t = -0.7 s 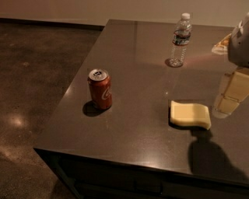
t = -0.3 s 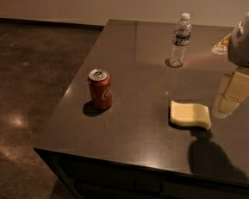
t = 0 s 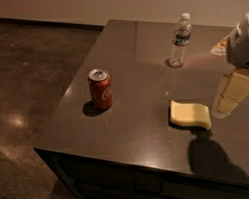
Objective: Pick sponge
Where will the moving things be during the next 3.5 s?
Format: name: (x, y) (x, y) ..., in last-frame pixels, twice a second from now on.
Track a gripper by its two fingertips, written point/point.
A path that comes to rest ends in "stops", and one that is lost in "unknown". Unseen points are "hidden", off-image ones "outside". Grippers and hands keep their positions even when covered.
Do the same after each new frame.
yellow sponge: (190, 115) (190, 115) (190, 115) (190, 115) (190, 115) (190, 113) (189, 105) (187, 98)
robot gripper: (217, 115)/(212, 52) (208, 125)/(206, 68) (201, 130)/(200, 78) (195, 132)/(195, 86) (190, 134)/(190, 94) (189, 123)/(189, 102) (187, 113)/(187, 94) (185, 105)/(186, 88)

